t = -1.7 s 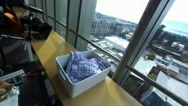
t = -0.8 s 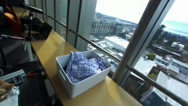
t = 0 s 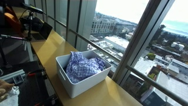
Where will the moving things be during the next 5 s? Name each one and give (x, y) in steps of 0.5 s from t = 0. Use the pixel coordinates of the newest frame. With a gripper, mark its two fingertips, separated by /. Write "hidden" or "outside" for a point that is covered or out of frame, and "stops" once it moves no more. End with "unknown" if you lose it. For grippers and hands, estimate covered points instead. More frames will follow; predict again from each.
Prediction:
gripper: outside outside outside outside outside outside (9, 24)/(6, 22) (59, 33)/(48, 31) (80, 41)/(69, 38) (85, 51)/(75, 48) (87, 60)/(77, 56)

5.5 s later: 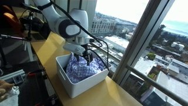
purple checkered shirt: (84, 68) (84, 68) (84, 68) (84, 69) (84, 68) (83, 68) (82, 60) (82, 37) (80, 14) (67, 6) (63, 0)
dark navy garment: hidden hidden hidden (76, 74) (76, 74) (76, 73) (74, 70) (74, 61) (73, 51) (65, 36) (58, 26)
pale peach cloth: hidden hidden hidden hidden (93, 74) (91, 73) (91, 68) (88, 56) (85, 43) (76, 28) (71, 19)
gripper: (88, 65)/(79, 61) (92, 67)/(82, 64) (94, 72)/(85, 69) (93, 76)/(85, 73) (90, 74)/(88, 73) (83, 70)/(83, 70) (83, 55)/(83, 55) (92, 26)/(92, 26) (83, 2)/(83, 2) outside outside

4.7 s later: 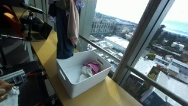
purple checkered shirt: (65, 1) (61, 0) (64, 4) (64, 13) (62, 24) (61, 33) (61, 39) (62, 45) (62, 47) (62, 49) (61, 50)
dark navy garment: (63, 30) (55, 23) (61, 31) (59, 39) (58, 45) (57, 48) (56, 50) (56, 52) (55, 55) (55, 56) (55, 56)
pale peach cloth: (73, 22) (69, 17) (69, 23) (69, 33) (67, 41) (66, 47) (67, 49) (67, 52) hidden hidden hidden
gripper: outside outside outside outside (66, 15)/(66, 15) (64, 25)/(64, 25) (62, 32)/(62, 32) (67, 37)/(67, 37) (71, 42)/(71, 42) (70, 44)/(70, 44) (69, 46)/(68, 46)

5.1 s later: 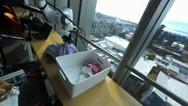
gripper: (69, 46)/(67, 46) (74, 40)/(69, 38) (81, 37)/(74, 35) (87, 45)/(79, 43) (90, 55)/(82, 52) (86, 65)/(78, 62) (83, 74)/(75, 70) (82, 77)/(74, 73) (81, 76)/(77, 74) (80, 74)/(80, 74) (85, 69)/(84, 69)

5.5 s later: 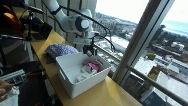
white cloth: (86, 74) (86, 74) (86, 74) (86, 74) (86, 75) (87, 76) (88, 75) (89, 66) (91, 56) (86, 36) (71, 30)
gripper: (91, 58)/(90, 58) (91, 59)/(88, 58) (88, 68)/(80, 66) (88, 73)/(79, 70) (92, 80)/(83, 77) (92, 82)/(85, 79) (90, 80)/(87, 79) (90, 72)/(89, 72) (93, 53)/(92, 53) (87, 32)/(86, 32) (71, 26)/(70, 26)

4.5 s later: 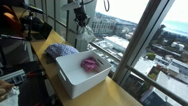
white cloth: (85, 34) (70, 29) (62, 37) (59, 43) (57, 49) (58, 49) stops
gripper: (86, 31)/(85, 31) (70, 26)/(69, 26) (63, 34)/(62, 34) (58, 46)/(57, 46) (59, 51)/(58, 51) (62, 50)/(58, 49) (70, 43)/(62, 41) (80, 41)/(71, 40) (83, 42)/(73, 41) (85, 38)/(75, 38) (96, 23)/(84, 25)

